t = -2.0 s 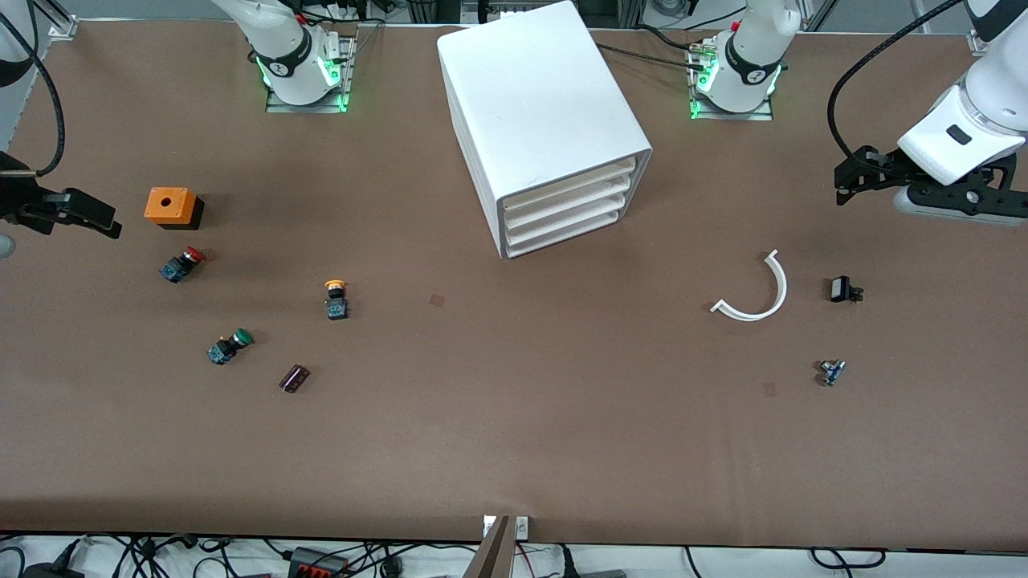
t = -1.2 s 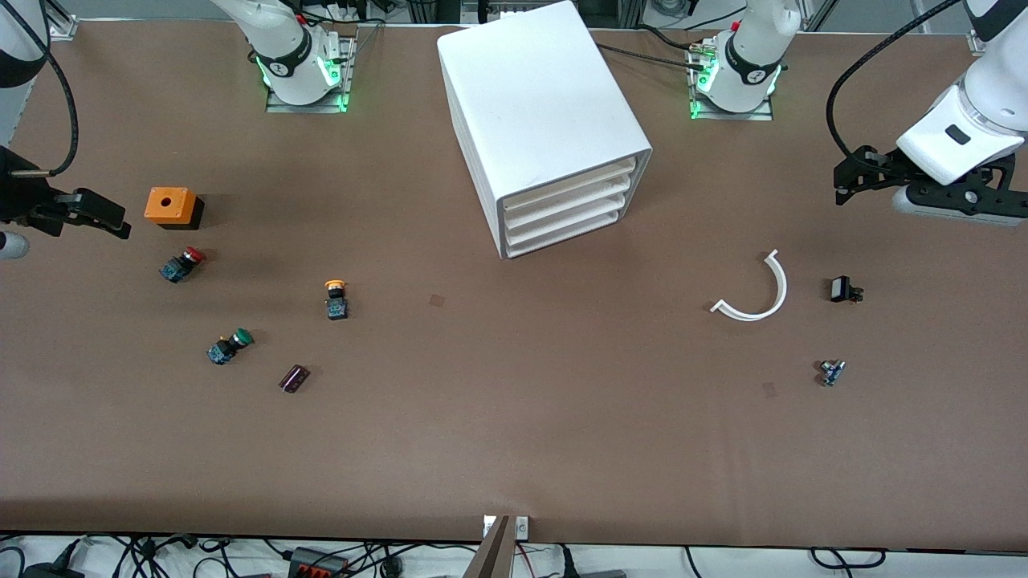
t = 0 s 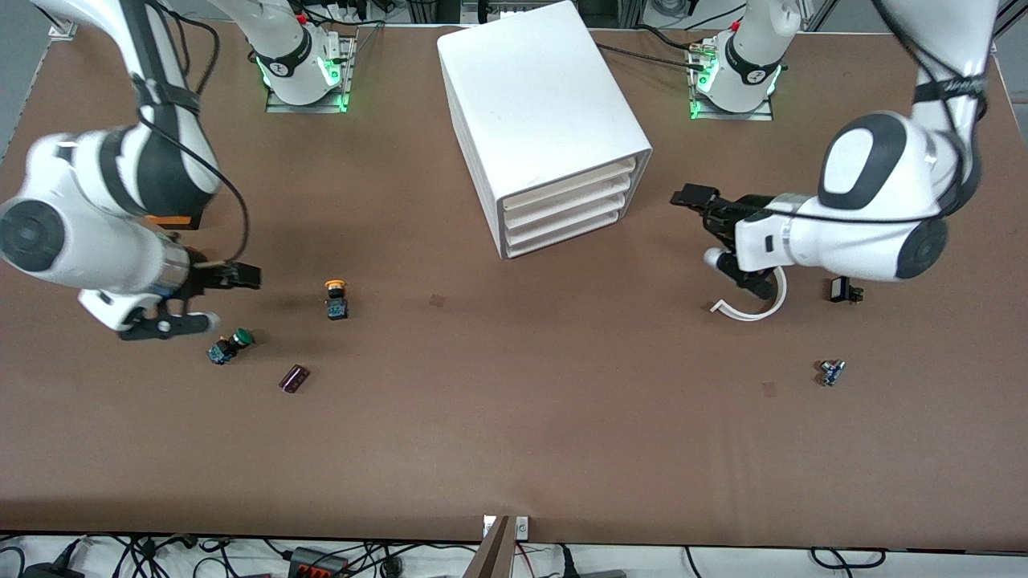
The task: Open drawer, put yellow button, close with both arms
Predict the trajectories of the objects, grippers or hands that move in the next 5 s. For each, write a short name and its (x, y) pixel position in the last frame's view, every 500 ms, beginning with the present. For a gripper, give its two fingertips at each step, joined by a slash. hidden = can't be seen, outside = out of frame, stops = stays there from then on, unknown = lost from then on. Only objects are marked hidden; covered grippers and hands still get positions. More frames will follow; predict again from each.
yellow push button: (336, 300) (336, 300) (336, 300) (336, 300) (336, 300) (334, 320) (353, 347) (442, 313) (514, 266) (555, 241) (573, 234)
white drawer: (549, 128) (549, 128) (549, 128) (549, 128) (549, 128) (557, 145) (581, 198) stops
robot's left gripper: (675, 199)/(708, 223) (618, 199)/(634, 225) (599, 187)/(604, 207) (588, 173)/(589, 191) (585, 175)/(585, 179) (596, 189)/(596, 194) (623, 240)/(623, 244) (637, 243)/(641, 260) (680, 233)/(714, 243) (711, 252)/(759, 252) (717, 258)/(764, 257)
robot's right gripper: (198, 288)/(250, 283) (272, 309)/(317, 300) (311, 314)/(353, 303) (313, 304)/(353, 294) (326, 300)/(345, 295) (318, 324)/(338, 318) (336, 348)/(359, 340) (437, 305)/(460, 296) (506, 263)/(528, 252) (543, 245)/(565, 235) (558, 238)/(578, 228)

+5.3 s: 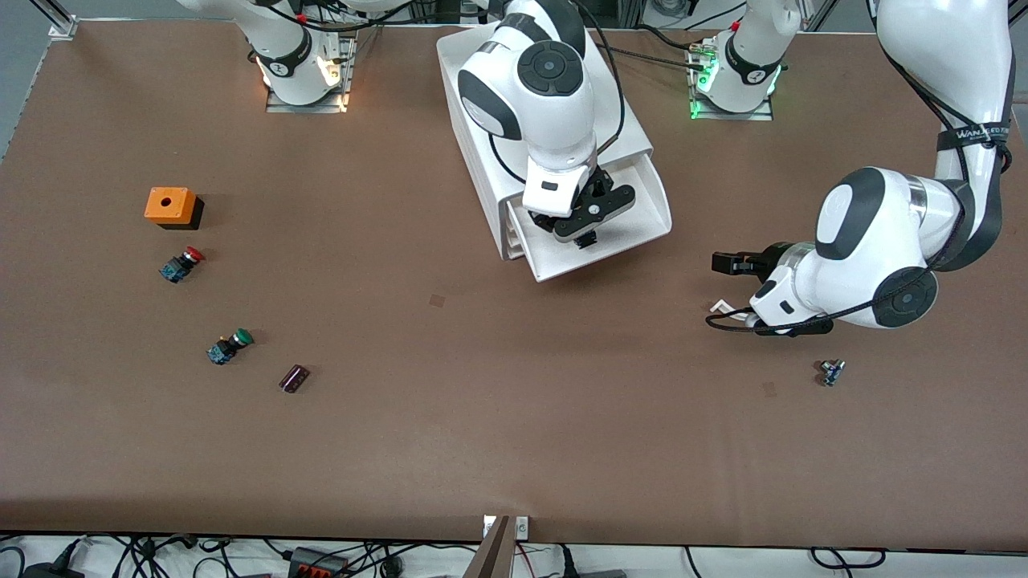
white drawer: (581, 199) (581, 199) (581, 199) (581, 199) (581, 199) (581, 199) (574, 185) (562, 158) (551, 133) stops
robot's left gripper: (717, 257)/(764, 256) (717, 257)/(764, 256) (714, 262)/(761, 261) (713, 287)/(759, 285) (700, 327)/(746, 319) (630, 310)/(674, 296) (587, 265)/(631, 250) (564, 229)/(608, 215) (556, 209)/(600, 197) (556, 206)/(599, 194) (616, 241)/(667, 235)
robot's right gripper: (564, 233)/(584, 222) (569, 229)/(588, 219) (561, 230)/(604, 210) (513, 244)/(567, 226) (374, 306)/(431, 301) (271, 330)/(327, 330) (220, 323)/(276, 328) (140, 313)/(195, 326) (41, 268)/(102, 276) (27, 246)/(90, 253) (48, 217)/(108, 222)

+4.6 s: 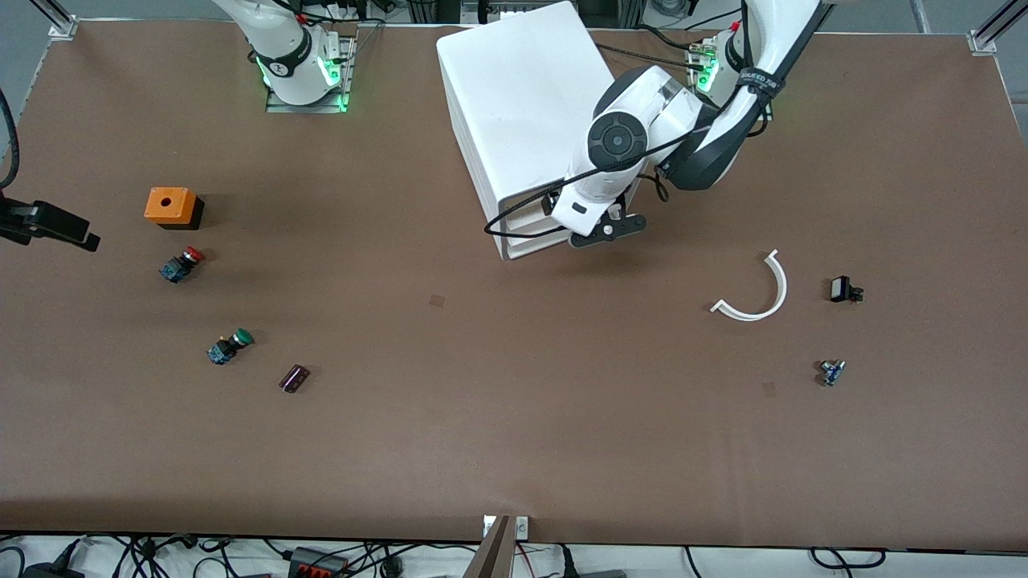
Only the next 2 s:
robot's left gripper: (559, 210)/(603, 198) (653, 248)/(706, 244) (768, 243)/(830, 247) (853, 217)/(918, 219) (839, 216)/(902, 219)
robot's right gripper: (32, 239)/(94, 245) (50, 214)/(110, 219) stops

